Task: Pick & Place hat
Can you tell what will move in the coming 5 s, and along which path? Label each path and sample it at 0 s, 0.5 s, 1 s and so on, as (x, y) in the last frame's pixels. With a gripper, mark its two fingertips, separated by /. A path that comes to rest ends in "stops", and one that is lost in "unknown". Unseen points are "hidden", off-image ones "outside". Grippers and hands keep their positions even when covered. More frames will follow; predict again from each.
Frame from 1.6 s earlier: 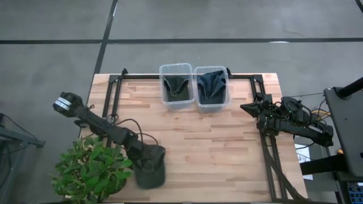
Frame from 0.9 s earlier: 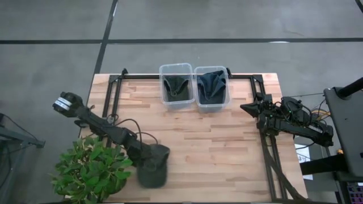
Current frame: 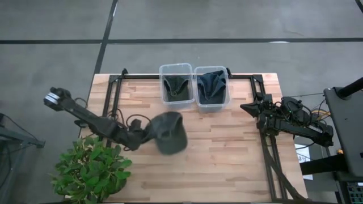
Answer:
dark green cap: (168, 133) (168, 123) (168, 113) (163, 111) (156, 97) (161, 78) (169, 83) (174, 75) (177, 76) (178, 80) (179, 84)
robot's left gripper: (157, 136)/(157, 136) (161, 119)/(161, 119) (160, 111)/(160, 111) (149, 111)/(149, 112) (150, 95)/(150, 95) (146, 84)/(146, 84) (159, 94)/(159, 93) (162, 79)/(162, 79) (165, 76)/(165, 76) (168, 83)/(168, 82) (167, 83)/(169, 82)

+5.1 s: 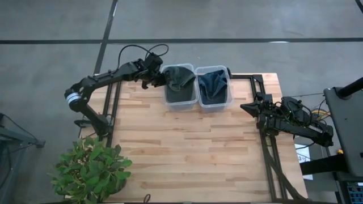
robot's left gripper: (167, 83)/(169, 82) (166, 84)/(169, 83) (165, 82)/(172, 80) (166, 74)/(173, 74) (169, 82)/(176, 82) (160, 69)/(164, 71) (122, 72)/(124, 77) (142, 93)/(139, 99) (145, 115)/(142, 122) (131, 113)/(128, 121) (139, 122)/(136, 130)
robot's right gripper: (240, 106)/(240, 106) (240, 106)/(240, 106) (240, 106)/(240, 106) (240, 106)/(240, 106) (240, 106)/(240, 106) (240, 107)/(240, 107) (239, 109)/(239, 109) (240, 106)/(240, 106) (240, 106)/(240, 106) (241, 112)/(241, 112) (239, 114)/(239, 114)

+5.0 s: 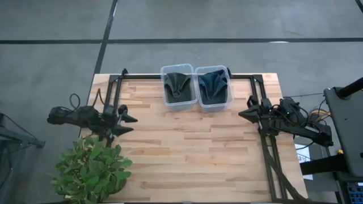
robot's right gripper: (239, 114)/(239, 114) (231, 111)/(231, 111) stops

